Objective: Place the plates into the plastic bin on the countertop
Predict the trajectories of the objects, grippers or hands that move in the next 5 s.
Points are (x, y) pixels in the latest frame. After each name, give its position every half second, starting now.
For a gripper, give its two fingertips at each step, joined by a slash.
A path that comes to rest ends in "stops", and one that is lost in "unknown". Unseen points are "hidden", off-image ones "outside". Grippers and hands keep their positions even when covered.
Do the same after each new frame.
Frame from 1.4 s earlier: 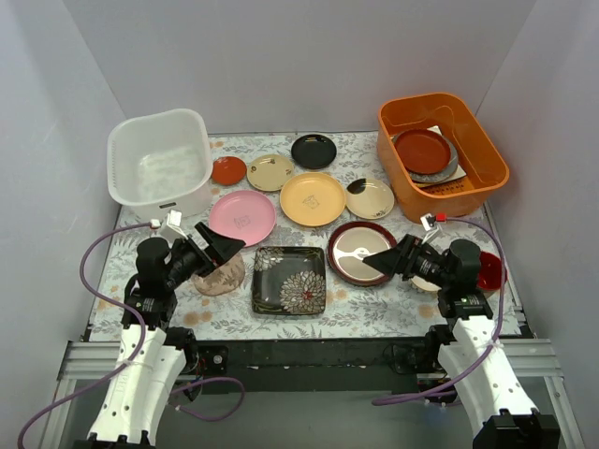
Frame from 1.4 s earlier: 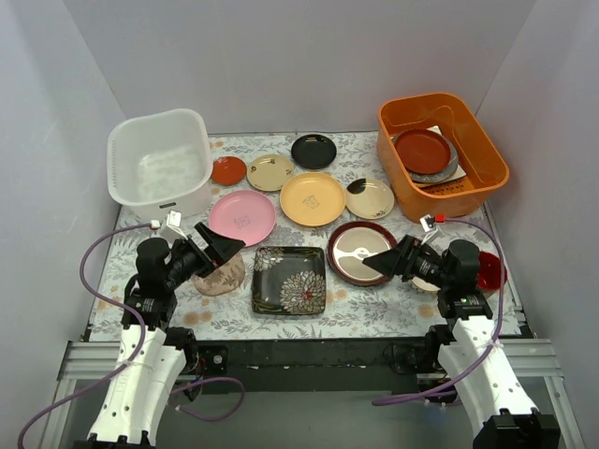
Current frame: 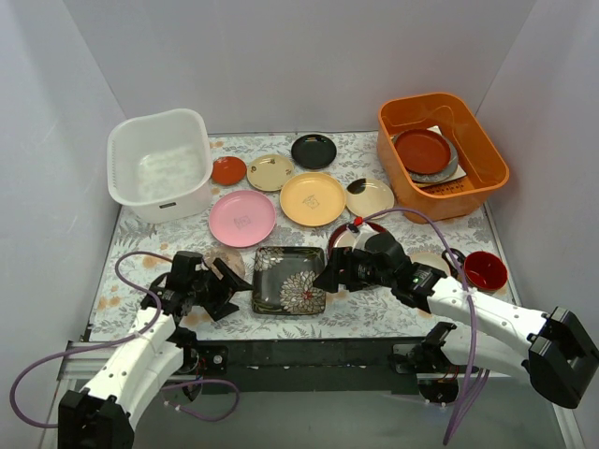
robot's left gripper: (239, 307)/(253, 288) (247, 312)/(262, 296) (254, 306)/(263, 297) (256, 302)/(261, 296) (271, 294)/(272, 292) (269, 297)/(270, 296) (265, 296)/(266, 295) (260, 298)/(262, 297) (260, 303)/(262, 302) (253, 303)/(255, 302) (254, 302)/(261, 298)
robot's right gripper: (313, 283)/(333, 280) (313, 284)/(333, 281) (316, 289)/(336, 287) (317, 292)/(336, 290) (316, 292)/(335, 291) (316, 294)/(334, 292) (317, 294)/(335, 292) (315, 298)/(331, 298) (310, 298)/(324, 299) (313, 293)/(314, 293) (314, 294)/(314, 294)

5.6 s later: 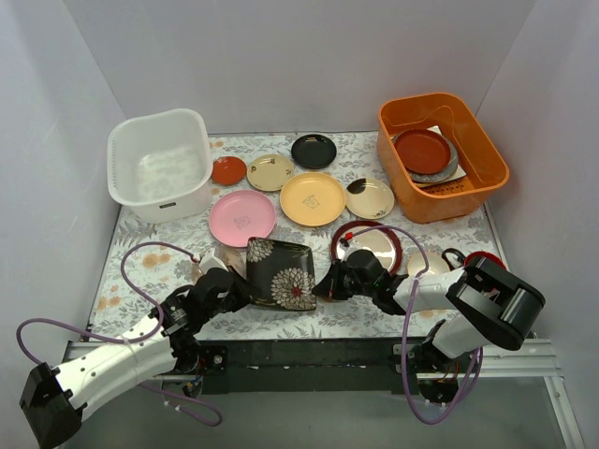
black square floral plate: (280, 274) (285, 281) (287, 268) (286, 238) (306, 223) (310, 188) (268, 153) (211, 136) (180, 150) (160, 158) (157, 163)
robot's left gripper: (260, 291)/(262, 290) (263, 295)/(265, 293) (263, 281)/(266, 280) (259, 251)/(262, 250) (281, 236)/(284, 235) (288, 196)/(291, 195) (248, 157)/(249, 155) (195, 154)/(196, 151) (165, 170)/(166, 167) (146, 175)/(147, 172) (142, 179)/(144, 176)
robot's right gripper: (313, 292)/(313, 292) (313, 299)/(325, 297) (323, 296)/(340, 291) (325, 299)/(342, 294) (325, 299)/(342, 294) (325, 300)/(342, 295) (326, 304)/(343, 299) (326, 309)/(343, 304) (326, 312)/(343, 306) stops

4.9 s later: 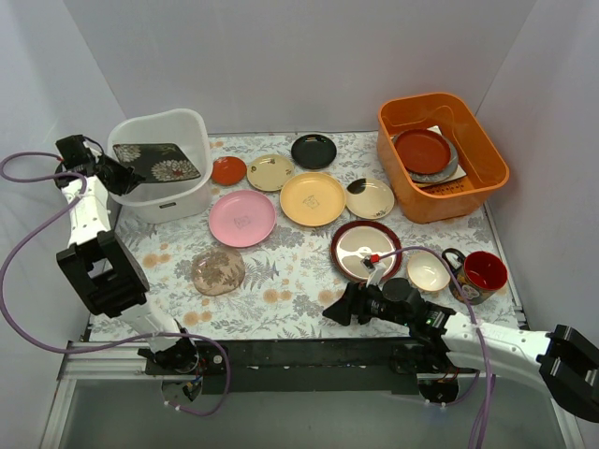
black square floral plate: (156, 164) (161, 163) (166, 171) (173, 175) stops
robot's left gripper: (142, 179)/(143, 176) (151, 170)/(152, 167) (150, 177)/(154, 171) (147, 171)/(155, 160) (155, 162)/(168, 144) (202, 139)/(224, 123) (238, 173)/(263, 160) (276, 223)/(302, 213) (297, 254)/(322, 244) (308, 273)/(333, 263) (329, 267)/(351, 257)
robot's right gripper: (323, 312)/(339, 307) (321, 313)/(337, 309) (320, 314)/(335, 309) (320, 314)/(335, 309) (319, 314)/(335, 309) (314, 302)/(331, 295) (305, 276)/(324, 266) (312, 272)/(330, 262) (315, 275)/(333, 266) stops

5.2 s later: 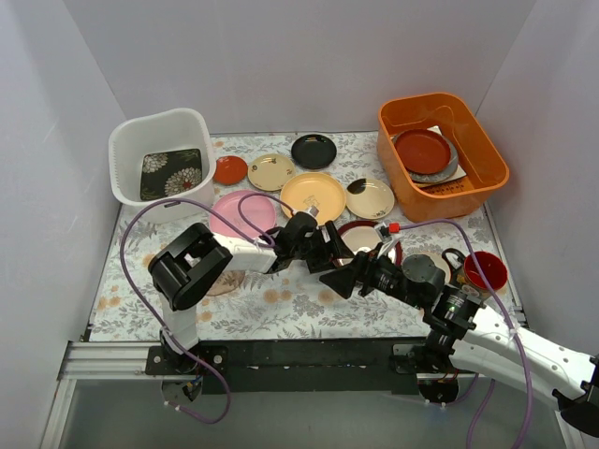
cream plate with dark red rim: (367, 252) (372, 250) (374, 251) (357, 260) (335, 272) (319, 282) (315, 286) stops
robot's left gripper: (334, 266)/(353, 256) (344, 267)/(349, 264) (345, 267)/(348, 265) (325, 274)/(328, 272) (301, 285)/(304, 284) (285, 298)/(287, 297) (283, 300)/(286, 299) (282, 303)/(285, 301) (280, 304)/(288, 299) (284, 298)/(288, 296) (282, 295)/(285, 294)
robot's right gripper: (320, 276)/(338, 268) (322, 274)/(339, 266) (322, 276)/(339, 269) (324, 277)/(343, 272) (332, 276)/(355, 274) (343, 281)/(367, 280) (344, 286)/(353, 286) (345, 287)/(347, 287) (344, 285)/(344, 285) (346, 282)/(346, 282) (341, 289)/(348, 288)

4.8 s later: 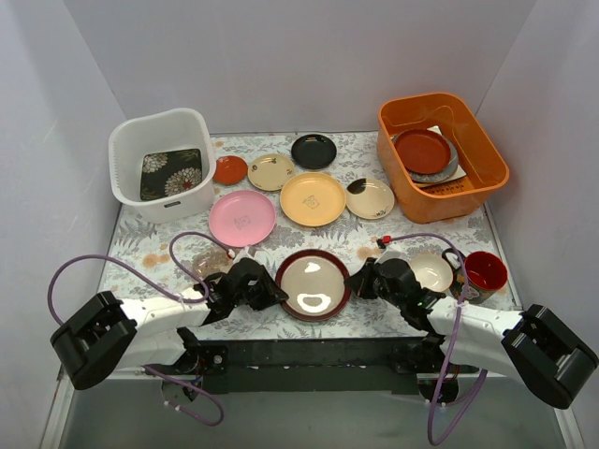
cream plate with dark red rim: (314, 284) (313, 285) (309, 280) (312, 263) (302, 227) (278, 185) (240, 157) (188, 144) (168, 156) (161, 163) (162, 166)
robot's left gripper: (284, 297)/(287, 295) (281, 293)/(284, 291) (277, 286)/(281, 284) (281, 269)/(285, 268) (274, 232)/(277, 230) (255, 191)/(257, 189) (213, 170)/(215, 167) (161, 165)/(162, 161) (144, 176)/(145, 173) (140, 182)/(141, 179) (140, 182)/(141, 178)
robot's right gripper: (346, 281)/(346, 281) (334, 290)/(350, 288) (333, 287)/(350, 284) (336, 285)/(354, 282) (336, 286)/(354, 283) (335, 288)/(353, 285) (332, 290)/(351, 287) (329, 294)/(347, 290) (327, 296)/(345, 292) stops

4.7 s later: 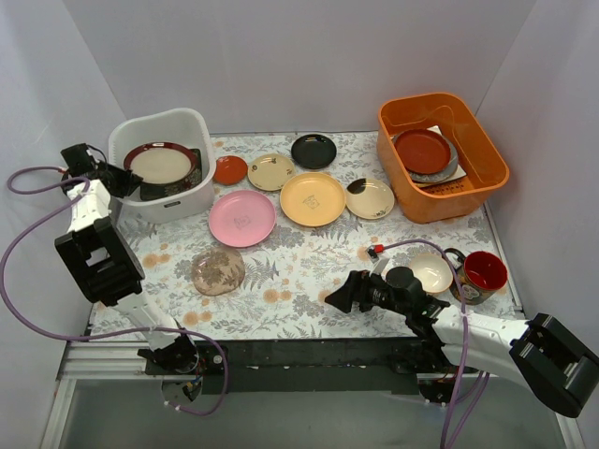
cream plate with dark red rim: (160, 165) (163, 167) (167, 169) (170, 171) stops
robot's left gripper: (139, 181)/(140, 178) (142, 182)/(143, 179) (148, 182)/(150, 176) (147, 179)/(151, 169) (156, 180)/(165, 160) (191, 137)/(208, 117) (264, 154)/(288, 143) (282, 188)/(308, 178) (287, 206)/(314, 197) (295, 222)/(318, 216) (297, 222)/(318, 216)
robot's right gripper: (325, 298)/(342, 294) (325, 299)/(342, 294) (325, 299)/(342, 294) (325, 299)/(341, 294) (324, 299)/(341, 294) (327, 297)/(344, 292) (332, 285)/(353, 288) (334, 265)/(353, 277) (327, 249)/(341, 264) (329, 229)/(340, 247) (331, 223)/(340, 240)

